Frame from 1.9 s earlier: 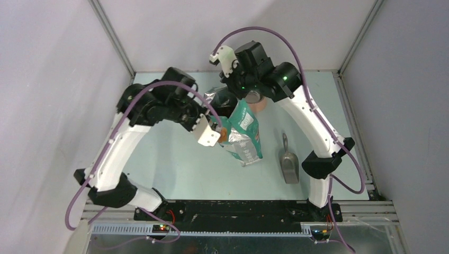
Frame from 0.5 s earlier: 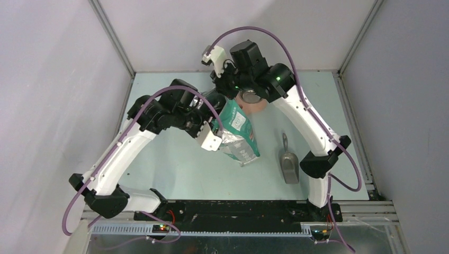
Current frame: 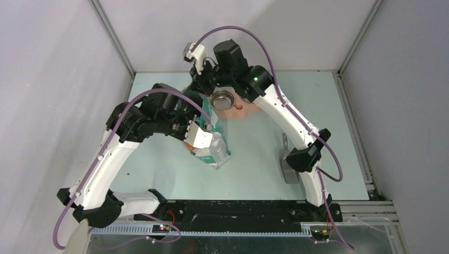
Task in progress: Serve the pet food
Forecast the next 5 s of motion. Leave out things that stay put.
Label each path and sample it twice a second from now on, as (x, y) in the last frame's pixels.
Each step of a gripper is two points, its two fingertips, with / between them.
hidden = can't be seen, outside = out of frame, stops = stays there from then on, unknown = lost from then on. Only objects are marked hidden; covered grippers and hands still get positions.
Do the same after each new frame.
metal scoop: (288, 161) (288, 161) (288, 161) (288, 161) (288, 161) (288, 161) (290, 161) (294, 160) (301, 126) (302, 106) (301, 101)
robot's left gripper: (191, 125)/(191, 125) (194, 116)/(193, 120) (188, 103)/(192, 118) (185, 91)/(193, 109) (170, 77)/(187, 96) (145, 116)/(167, 130) (153, 127)/(171, 137) (160, 121)/(175, 132) (195, 65)/(208, 87) (270, 86)/(279, 105) (286, 83)/(294, 100)
robot's right gripper: (189, 87)/(189, 87) (190, 71)/(197, 59) (243, 79)/(252, 65) (256, 95)/(265, 84) (283, 132)/(295, 122) (285, 137)/(296, 135) (280, 139)/(287, 138) (281, 148)/(284, 147) (309, 86)/(313, 85) (319, 78)/(322, 79) (317, 78)/(319, 80)

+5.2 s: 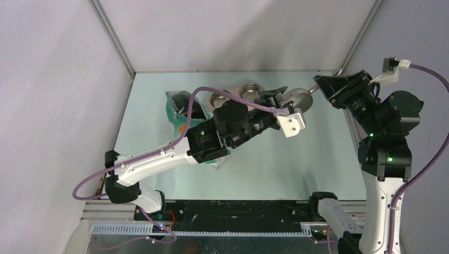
metal scoop: (301, 99) (293, 90) (242, 77) (144, 78) (125, 90) (125, 96) (129, 100) (132, 102) (144, 110) (178, 108) (214, 105)
pink double pet bowl: (238, 101) (238, 101) (238, 101) (238, 101) (238, 101) (238, 102) (248, 111) (260, 123) stops
robot's left gripper: (288, 88)/(293, 100) (282, 82)/(282, 82) (238, 68)/(238, 68) (134, 65)/(134, 65) (111, 80)/(111, 80) (112, 86)/(112, 86) (116, 90)/(116, 90) (121, 92)/(121, 92) (131, 96)/(131, 96) (173, 90)/(173, 90) (213, 97)/(213, 97)
robot's right gripper: (317, 76)/(318, 78) (307, 80)/(308, 81) (293, 84)/(299, 83) (268, 93)/(271, 91) (255, 90)/(255, 90) (259, 98)/(259, 98) (273, 110)/(273, 110) (279, 132)/(279, 132) (275, 137)/(285, 126) (289, 130)/(305, 111) (298, 96)/(321, 82)

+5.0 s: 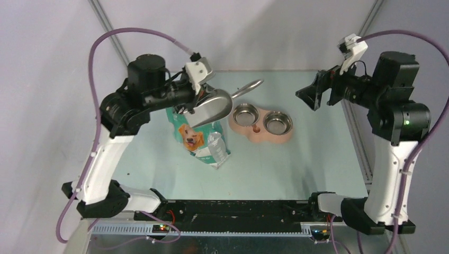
teal pet food bag: (197, 129) (197, 129) (197, 129) (197, 129) (197, 129) (197, 129) (197, 129) (197, 129) (197, 129) (194, 128) (184, 124)
metal scoop: (217, 105) (229, 106) (240, 108) (252, 109) (253, 110) (255, 110) (260, 109) (252, 107) (242, 119) (231, 110) (217, 101)
robot's left gripper: (217, 93)/(217, 93) (247, 93)/(247, 93) (252, 99)/(252, 99) (253, 98)/(253, 98) (255, 100)/(255, 100) (256, 100)/(256, 100) (234, 80)/(243, 100) (167, 82)/(179, 105) (191, 90)/(192, 101) (188, 100)/(188, 100) (168, 100)/(168, 100)
robot's right gripper: (297, 92)/(317, 80) (286, 88)/(287, 87) (278, 95)/(277, 95) (276, 100)/(276, 100) (275, 102)/(276, 102) (276, 102)/(277, 102) (281, 103)/(282, 101) (269, 100)/(271, 97) (257, 113)/(258, 108) (241, 102)/(242, 97) (223, 96)/(225, 91)

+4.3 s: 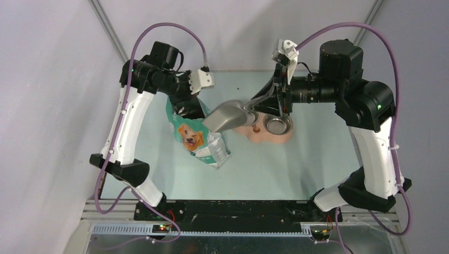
teal pet food bag: (197, 129) (187, 125) (177, 121) (182, 119) (190, 118) (192, 117) stops
metal scoop: (236, 113) (222, 104) (208, 96) (199, 98) (188, 102) (187, 106) (190, 102) (191, 104) (191, 107) (196, 105) (198, 97)
robot's left gripper: (191, 100)/(191, 100) (174, 103)/(174, 103) (148, 94)/(148, 94) (179, 99)/(179, 99) (183, 94)/(183, 94) (184, 91)/(184, 91) (187, 90)/(187, 90) (185, 90)/(185, 90) (188, 92)/(188, 92) (191, 97)/(191, 97) (184, 93)/(184, 93)
robot's right gripper: (249, 106)/(251, 101) (225, 98)/(226, 92) (221, 94)/(223, 88) (206, 104)/(208, 99) (201, 101)/(204, 95) (193, 107)/(196, 103) (202, 98)/(206, 95) (197, 104)/(201, 102) (194, 110)/(198, 107) (201, 108)/(204, 107) (208, 95)/(211, 96)

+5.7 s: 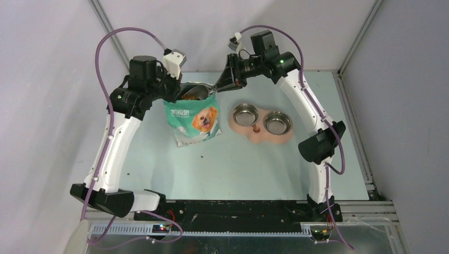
metal scoop: (201, 91) (202, 90) (203, 89) (203, 87) (212, 87) (236, 86) (260, 85) (283, 95) (294, 108) (295, 117) (293, 113)
robot's right gripper: (215, 89)/(217, 90) (217, 86)/(219, 87) (222, 80)/(224, 80) (224, 81)/(226, 82) (226, 77)/(227, 79) (243, 75)/(243, 77) (275, 81)/(275, 84) (305, 96)/(305, 99) (314, 111)/(314, 114) (308, 117)/(311, 118) (300, 114)/(303, 113)

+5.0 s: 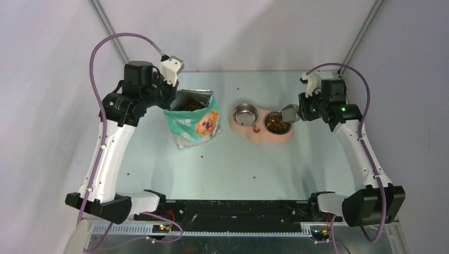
metal scoop: (293, 112) (294, 76) (238, 92) (212, 106) (201, 108) (197, 109) (198, 109) (202, 107) (206, 104) (207, 101) (208, 100)
robot's left gripper: (176, 96)/(176, 96) (180, 95)/(180, 95) (185, 99)/(185, 99) (187, 105)/(187, 105) (188, 103)/(188, 103) (192, 103)/(192, 103) (192, 101)/(192, 101) (189, 98)/(189, 98) (182, 95)/(182, 95) (181, 93)/(181, 93) (182, 91)/(182, 91)
robot's right gripper: (299, 113)/(303, 112) (303, 79)/(308, 77) (257, 89)/(259, 87) (224, 104)/(226, 102) (211, 107)/(214, 105) (205, 110)/(208, 108) (203, 118)/(206, 116) (212, 112)/(214, 112) (220, 103)/(222, 104) (223, 99)/(225, 100) (226, 96)/(227, 98)

